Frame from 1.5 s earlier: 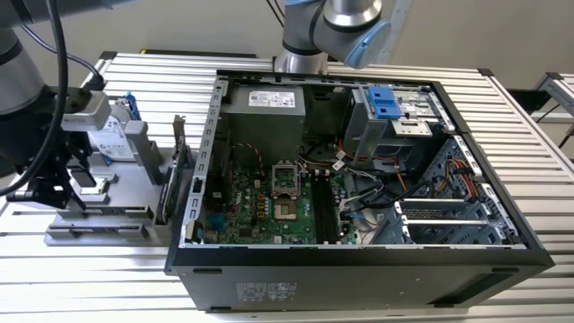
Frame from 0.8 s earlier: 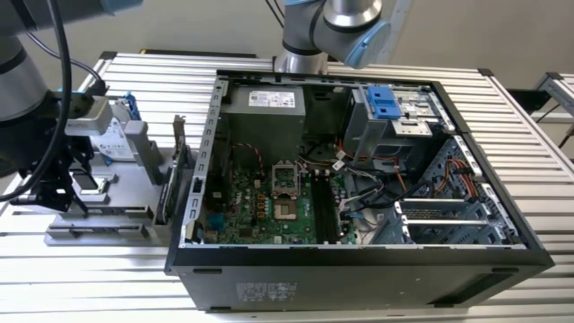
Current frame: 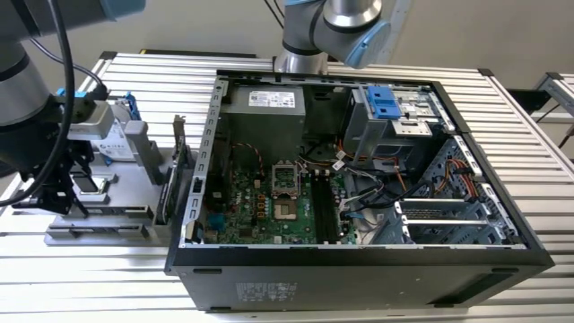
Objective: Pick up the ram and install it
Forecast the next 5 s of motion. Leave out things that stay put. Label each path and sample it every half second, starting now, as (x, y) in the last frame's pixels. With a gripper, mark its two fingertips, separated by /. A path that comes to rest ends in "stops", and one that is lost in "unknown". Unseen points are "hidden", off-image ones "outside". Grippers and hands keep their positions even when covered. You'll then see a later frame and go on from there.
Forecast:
gripper: (70, 226)/(92, 176) (70, 227)/(92, 178) (70, 230)/(92, 180) (71, 232)/(93, 182) (72, 235)/(93, 185) (72, 239)/(94, 188) (72, 242)/(94, 191) (72, 245)/(95, 194) stops

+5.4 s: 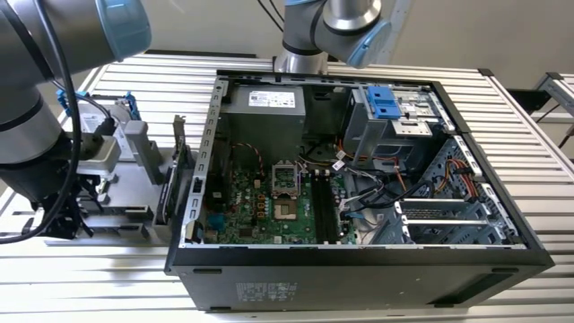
gripper: (76, 248)/(99, 198) (78, 249)/(100, 199) (79, 251)/(102, 201) (81, 252)/(103, 202) (83, 253)/(105, 203) (85, 254)/(106, 204) stops

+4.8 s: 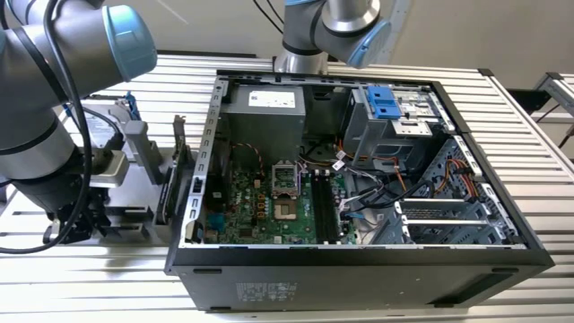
gripper: (88, 253)/(108, 205) (88, 253)/(108, 205) (88, 253)/(108, 205) (93, 245)/(106, 215) (102, 231)/(102, 231) (102, 231)/(102, 231) (102, 231)/(102, 231) (102, 231)/(102, 231) (100, 230)/(100, 230) stops

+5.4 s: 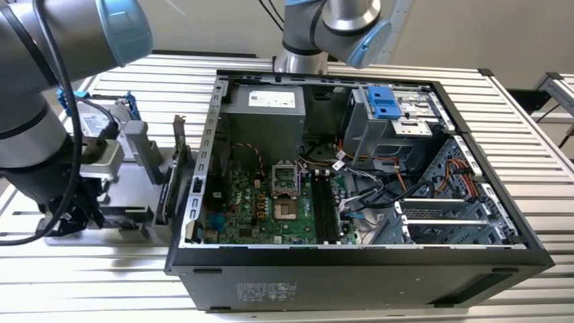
RAM stick: (91, 225) (90, 224) (88, 222) (87, 221) (87, 220) (86, 219) (86, 218) (85, 217) (84, 216) stops
gripper: (97, 226)/(97, 226) (96, 225)/(96, 225) (95, 224)/(95, 224) (94, 223)/(94, 223) (93, 222)/(93, 222) (92, 220)/(92, 220) (92, 220)/(92, 220) (91, 219)/(91, 219) (90, 218)/(90, 218) (88, 216)/(88, 216) (87, 214)/(87, 214)

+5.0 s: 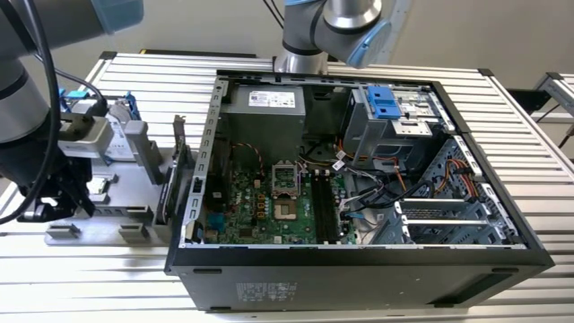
RAM stick: (82, 213) (80, 210) (78, 208) (77, 207) (76, 205) (75, 202) (73, 201) (71, 199) (69, 197) (68, 195) (67, 192)
gripper: (87, 214)/(87, 214) (85, 212)/(85, 212) (83, 210)/(83, 210) (82, 208)/(82, 208) (80, 206)/(80, 206) (78, 204)/(78, 204) (77, 202)/(77, 202) (75, 201)/(75, 201) (73, 199)/(73, 199) (72, 197)/(72, 197) (70, 195)/(70, 195)

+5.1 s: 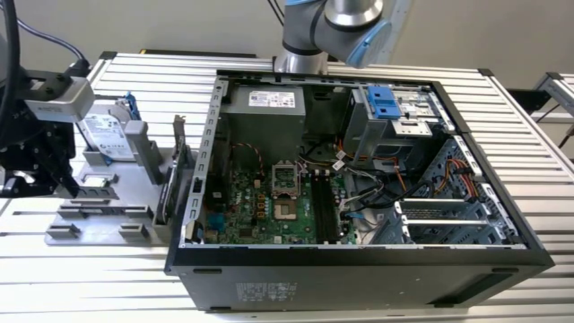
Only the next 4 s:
RAM stick: (66, 192) (65, 190) (64, 188) (63, 186) (61, 185) (60, 183) (58, 180) (56, 178) (55, 176)
gripper: (70, 195)/(70, 195) (68, 193)/(68, 193) (67, 191)/(67, 191) (65, 189)/(65, 189) (64, 187)/(64, 187) (62, 185)/(62, 185) (60, 183)/(60, 183) (58, 181)/(58, 181) (56, 178)/(56, 178)

